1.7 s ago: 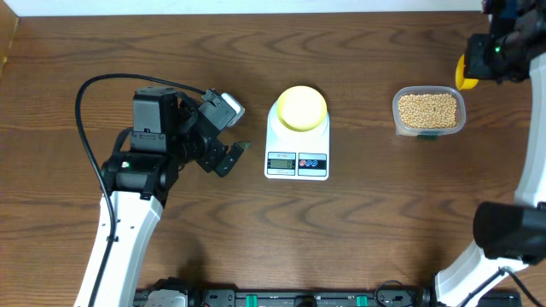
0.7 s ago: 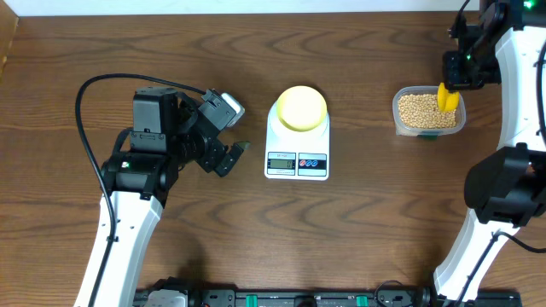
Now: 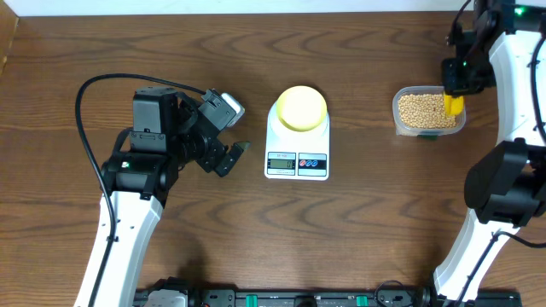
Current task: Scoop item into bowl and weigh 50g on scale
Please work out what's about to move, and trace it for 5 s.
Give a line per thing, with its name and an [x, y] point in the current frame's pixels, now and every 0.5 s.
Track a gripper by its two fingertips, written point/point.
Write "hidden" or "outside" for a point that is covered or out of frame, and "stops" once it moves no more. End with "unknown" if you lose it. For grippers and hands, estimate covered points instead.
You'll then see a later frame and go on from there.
yellow scoop: [454, 102] [447, 105] [439, 108] [439, 110] [450, 109] [454, 112] [446, 106] [425, 99] [383, 98] [341, 97] [319, 95]
robot's right gripper: [454, 92]/[454, 92] [436, 102]/[436, 102] [427, 108]/[427, 108] [443, 106]/[443, 106] [467, 108]/[467, 108] [472, 112]/[472, 112] [468, 106]/[468, 106] [440, 98]/[440, 98] [386, 92]/[386, 92] [349, 93]/[349, 93] [330, 92]/[330, 92]

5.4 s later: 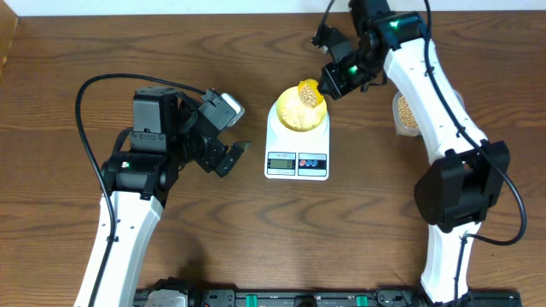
yellow scoop: [312, 92] [305, 90] [305, 92] [306, 92] [346, 81] [412, 62] [444, 83] [437, 107] [434, 111] [429, 111] [423, 111]
robot's right gripper: [320, 89]/[320, 89] [312, 90]/[312, 90] [314, 91]/[314, 91] [315, 92]/[315, 92] [328, 74]/[328, 74] [424, 53]/[424, 53] [453, 86]/[453, 86] [447, 106]/[447, 106] [431, 105]/[431, 105] [431, 104]/[431, 104] [423, 118]/[423, 118]

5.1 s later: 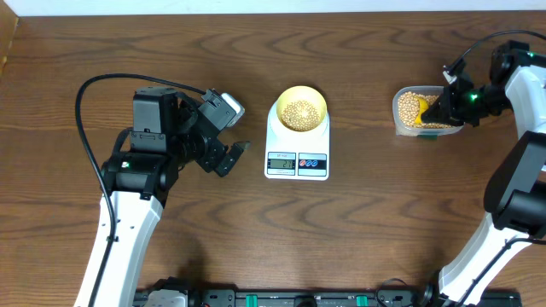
yellow scoop: [422, 111] [432, 106] [445, 105] [437, 99] [399, 92] [357, 90] [329, 90] [315, 89] [307, 93] [304, 93] [304, 88]
robot's right gripper: [424, 117]/[424, 117] [443, 113]/[443, 113] [464, 114]/[464, 114] [455, 110]/[455, 110] [411, 101]/[411, 101] [374, 96]/[374, 96] [341, 92]/[341, 92] [326, 93]/[326, 93] [317, 102]/[317, 102] [315, 98]/[315, 98] [313, 99]/[313, 99]

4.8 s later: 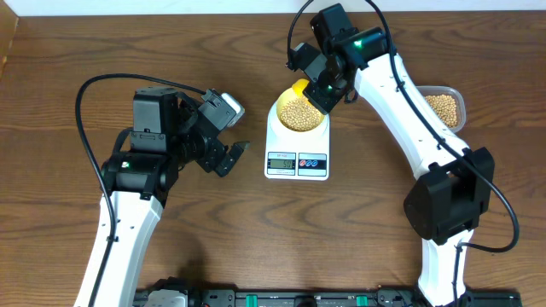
yellow scoop: [304, 90] [305, 84] [359, 64] [340, 64] [319, 63] [308, 68] [306, 74] [295, 91] [299, 89] [300, 91] [298, 99]
robot's right gripper: [315, 98]/[315, 98] [318, 90]/[318, 90] [376, 71]/[376, 71] [359, 72]/[359, 72] [333, 72]/[333, 72] [321, 77]/[321, 77] [320, 81]/[320, 81] [310, 97]/[310, 97] [313, 96]/[313, 96] [313, 98]/[313, 98] [310, 107]/[310, 107]

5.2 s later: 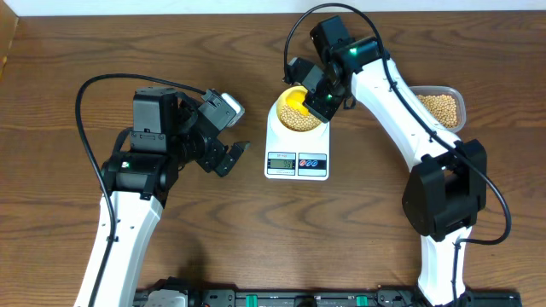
yellow scoop: [298, 101] [290, 112] [289, 113] [300, 104] [323, 91] [370, 79] [426, 96] [438, 97] [396, 84] [354, 71] [319, 73]
robot's right gripper: [311, 109]/[311, 109] [302, 119]/[302, 119] [304, 119]/[304, 119] [307, 108]/[307, 108] [339, 98]/[339, 98] [389, 87]/[389, 87] [437, 102]/[437, 102] [440, 102]/[440, 102] [438, 98]/[438, 98] [376, 70]/[376, 70] [317, 84]/[317, 84]

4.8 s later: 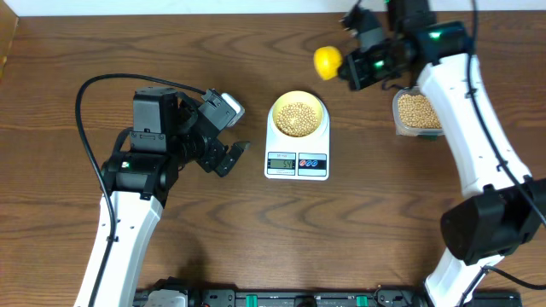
yellow scoop: [329, 63] [304, 89] [299, 97] [298, 94] [298, 95] [297, 100] [297, 105] [296, 109] [288, 114] [288, 113] [291, 111]
robot's right gripper: [336, 74]/[336, 74] [314, 98]/[314, 98] [314, 106]/[314, 106] [313, 103]/[313, 103] [312, 104]/[312, 104] [315, 106]/[315, 106] [312, 113]/[312, 113] [312, 118]/[312, 118] [304, 123]/[304, 123] stops

